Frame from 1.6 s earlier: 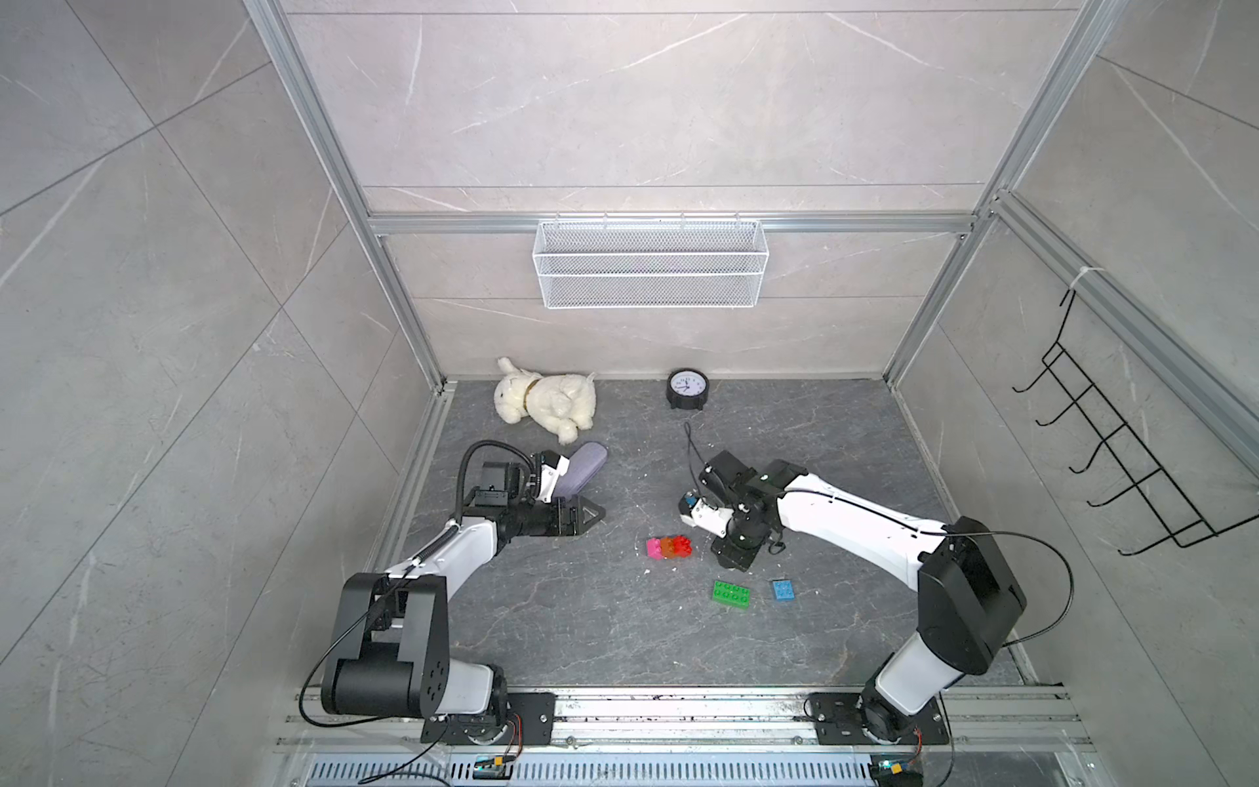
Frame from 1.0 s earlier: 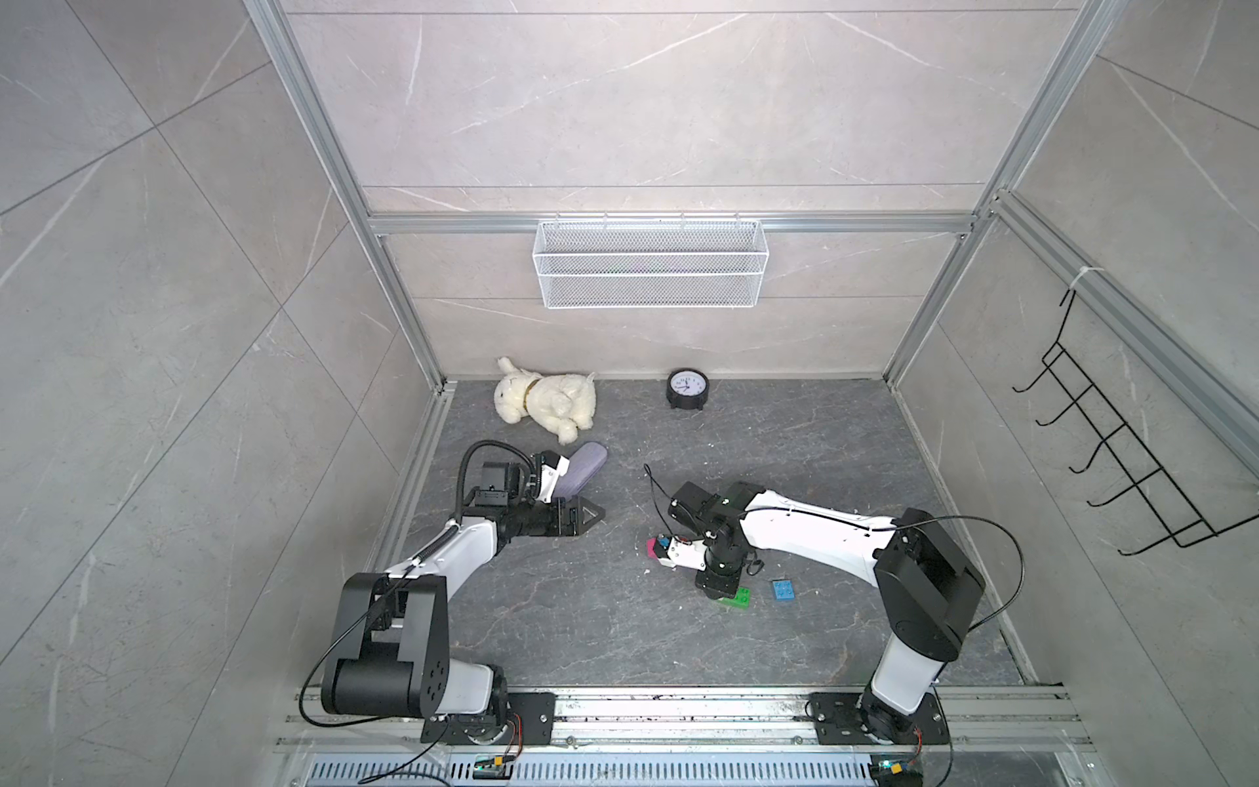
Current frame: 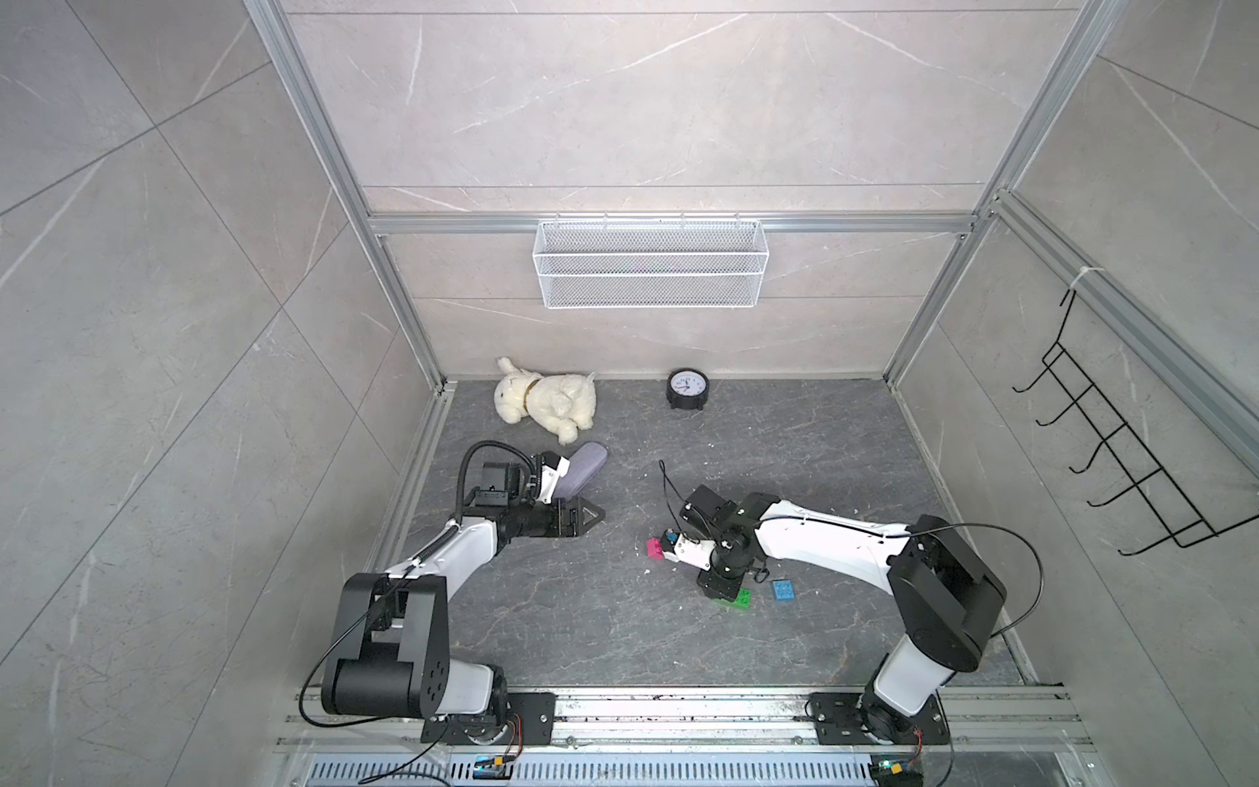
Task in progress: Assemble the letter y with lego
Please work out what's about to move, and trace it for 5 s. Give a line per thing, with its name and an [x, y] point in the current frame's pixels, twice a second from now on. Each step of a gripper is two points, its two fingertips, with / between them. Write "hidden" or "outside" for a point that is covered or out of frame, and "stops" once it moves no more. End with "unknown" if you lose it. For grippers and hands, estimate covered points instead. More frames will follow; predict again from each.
robot's right gripper: [711, 595]/[716, 580] [715, 597]/[721, 582] [716, 598]/[721, 582] [696, 593]/[703, 578] [705, 582]/[712, 567] [736, 560]/[746, 549] [733, 558]/[753, 539] [741, 563]/[756, 544] [741, 559]/[754, 543] [743, 558]/[753, 548] [720, 567]/[727, 553]

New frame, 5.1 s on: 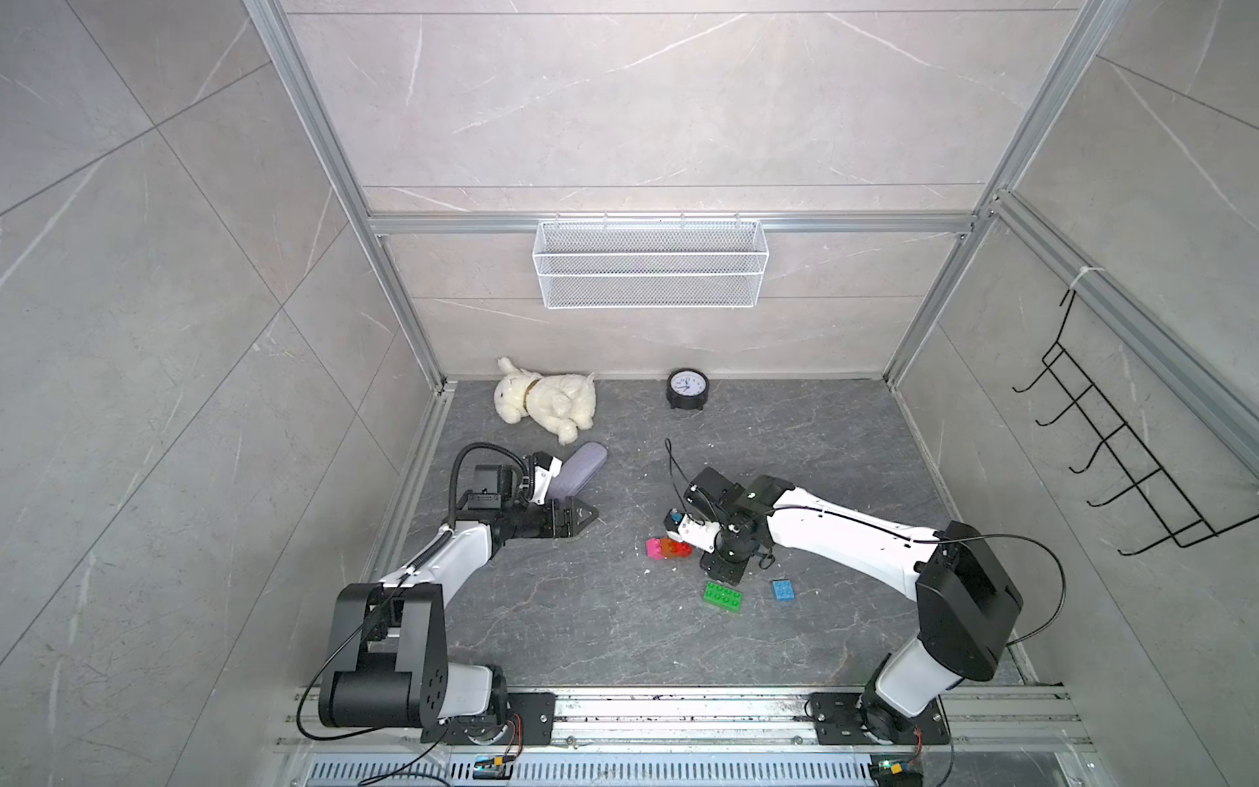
robot's right gripper: [714, 575]/[721, 560] [707, 593]/[712, 578] [707, 597]/[713, 581] [702, 595]/[708, 580] [701, 594]/[707, 579] [703, 594]/[709, 580] [705, 591]/[715, 579] [712, 591]/[726, 582] [708, 587]/[722, 581] [703, 583]/[718, 577] [688, 587]/[701, 577]

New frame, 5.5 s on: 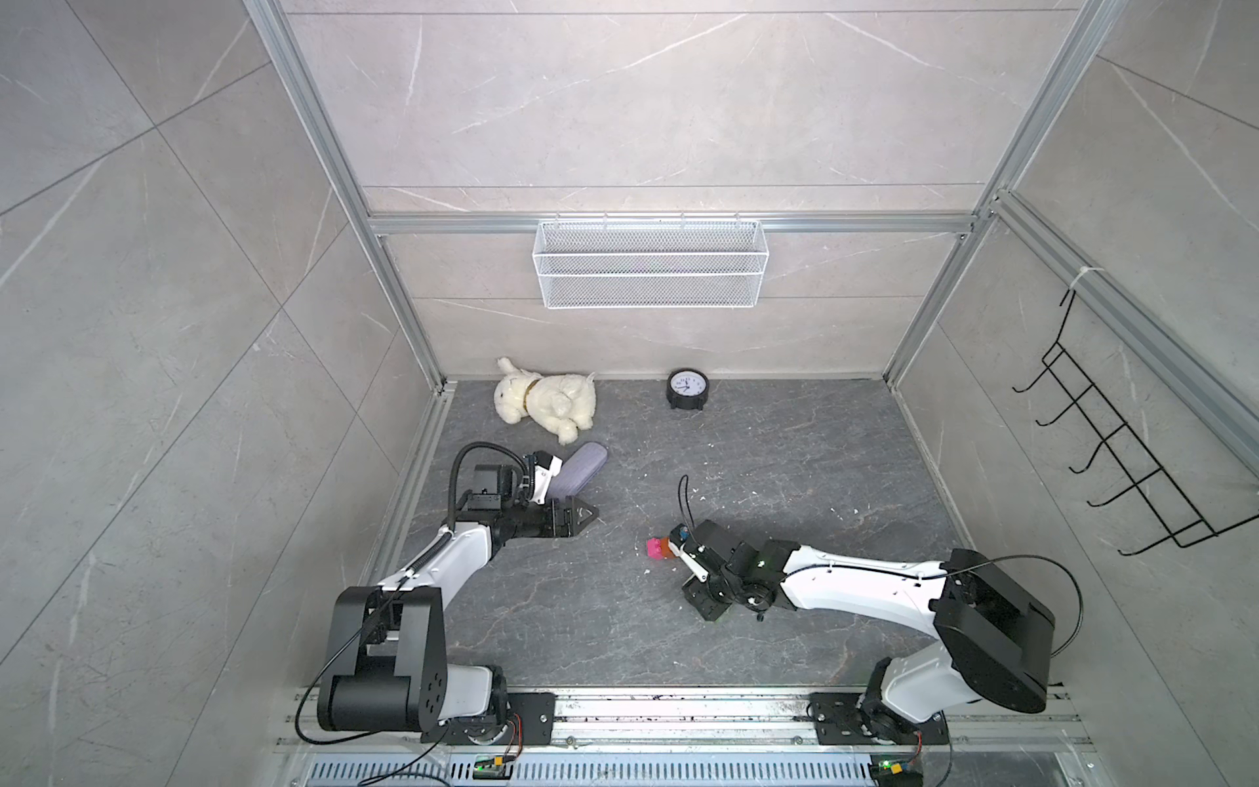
robot's right gripper: [687, 599]/[707, 580] [680, 606]/[702, 590] [688, 638]/[708, 631] [693, 614]/[715, 610] [712, 592]/[736, 587] [770, 586]/[798, 584] [774, 592]/[798, 590] [775, 592]/[791, 591] [756, 544]/[768, 537] [734, 580]/[735, 564] [731, 593]/[731, 577]

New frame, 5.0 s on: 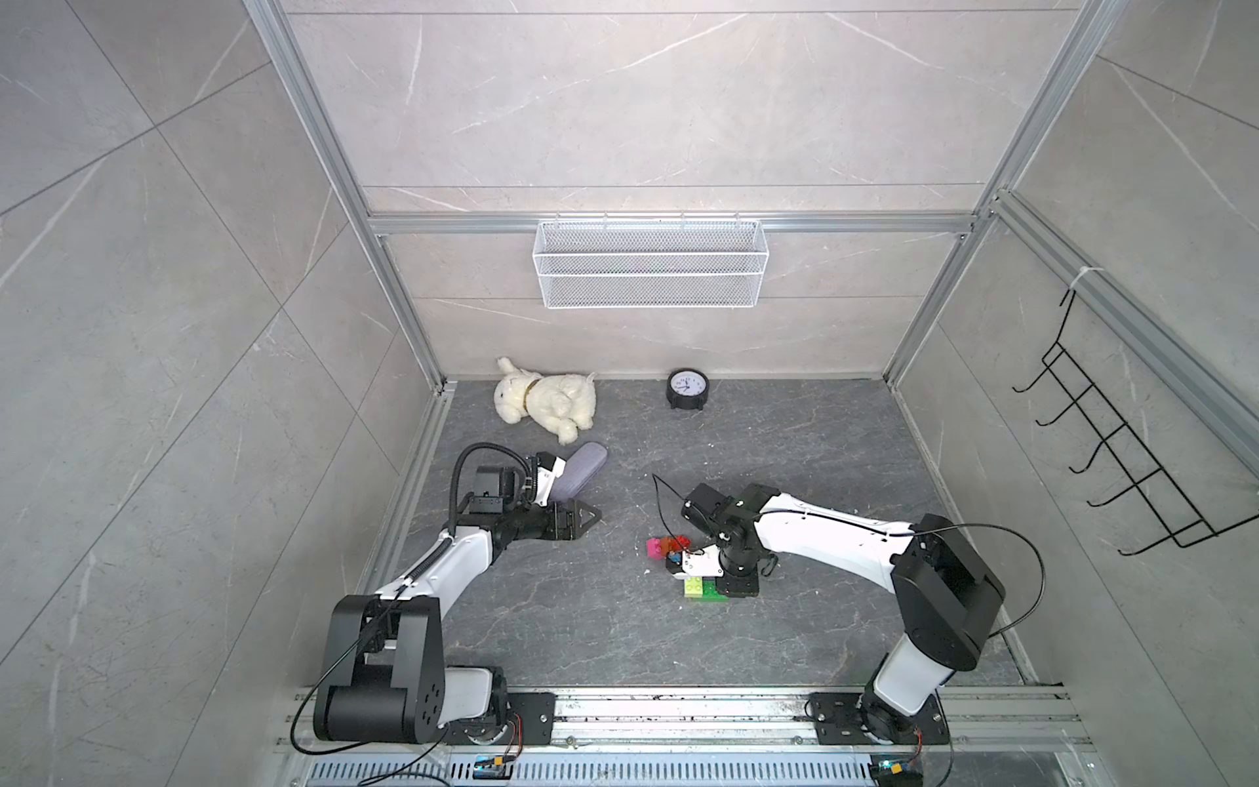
long green lego brick: [706, 590] [706, 592] [706, 592] [737, 587] [748, 581] stops
small lime lego brick: [692, 586] [692, 588] [692, 588] [723, 583] [733, 576] stops
robot's left gripper: [572, 514]/[600, 515] [572, 514]/[600, 515] [572, 514]/[600, 515] [572, 514]/[600, 515] [573, 515]/[599, 514] [619, 496]/[642, 499] [624, 540]/[648, 536] [640, 551]/[659, 546] stops
robot's right gripper: [731, 594]/[731, 577] [731, 597]/[729, 581] [731, 597]/[729, 581] [760, 593]/[759, 577] [760, 581]/[763, 553] [718, 536]/[738, 516] [698, 529]/[722, 522] stops

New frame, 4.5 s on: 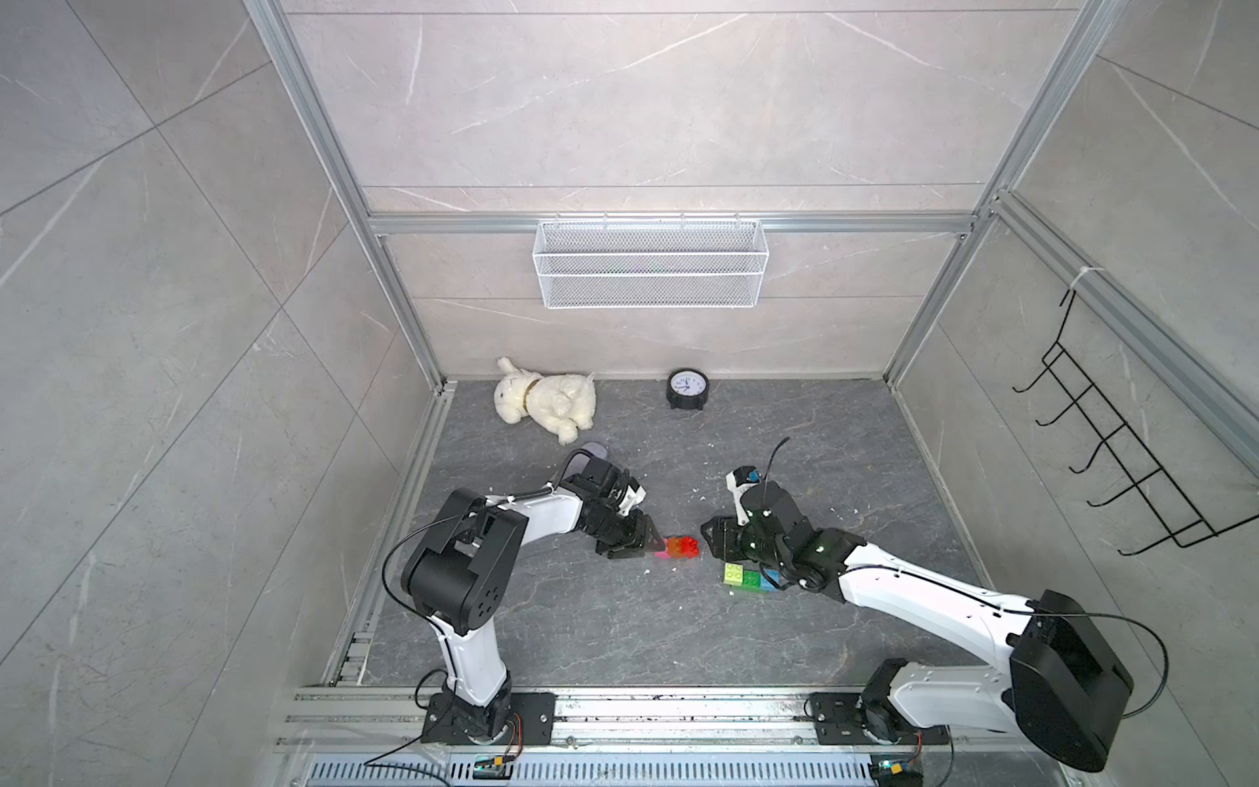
robot's right gripper: [702, 529]/[726, 527] [697, 528]/[722, 529] [689, 526]/[709, 534] [684, 535]/[703, 547] [677, 535]/[694, 548] [674, 533]/[689, 545] [673, 533]/[688, 545] [671, 529]/[686, 542] [672, 531]/[686, 544] [692, 516]/[714, 513] [746, 572]/[753, 551]

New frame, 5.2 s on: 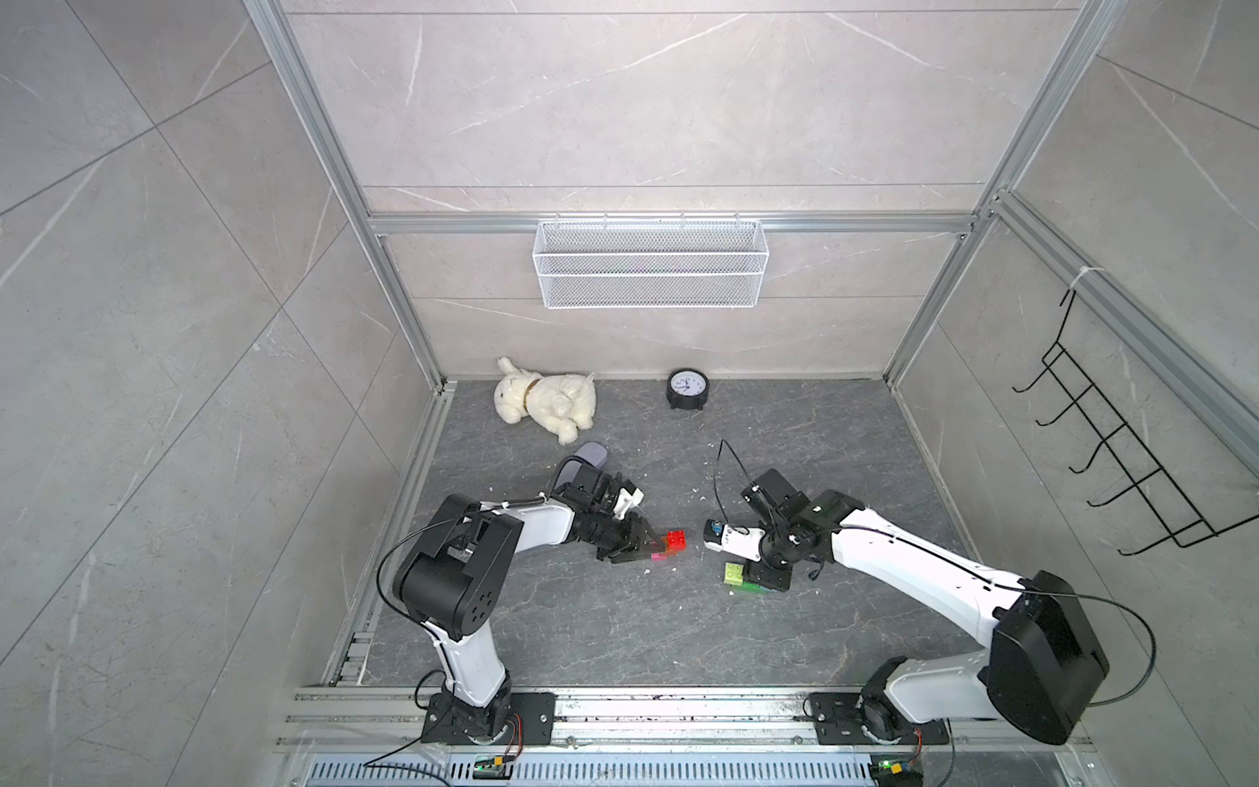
long green lego brick: [749, 580] hidden hidden hidden hidden hidden hidden hidden [700, 532] stops
small lime lego brick: [734, 575] [734, 575] [734, 575] [734, 575] [728, 559] [706, 528] [689, 517] [682, 522] stops
robot's right gripper: [747, 580]/[751, 559] [748, 587]/[751, 565] [747, 589]/[750, 569] [748, 590]/[749, 573] [748, 584]/[749, 567] [720, 531]/[723, 514] [698, 535]/[700, 519] stops

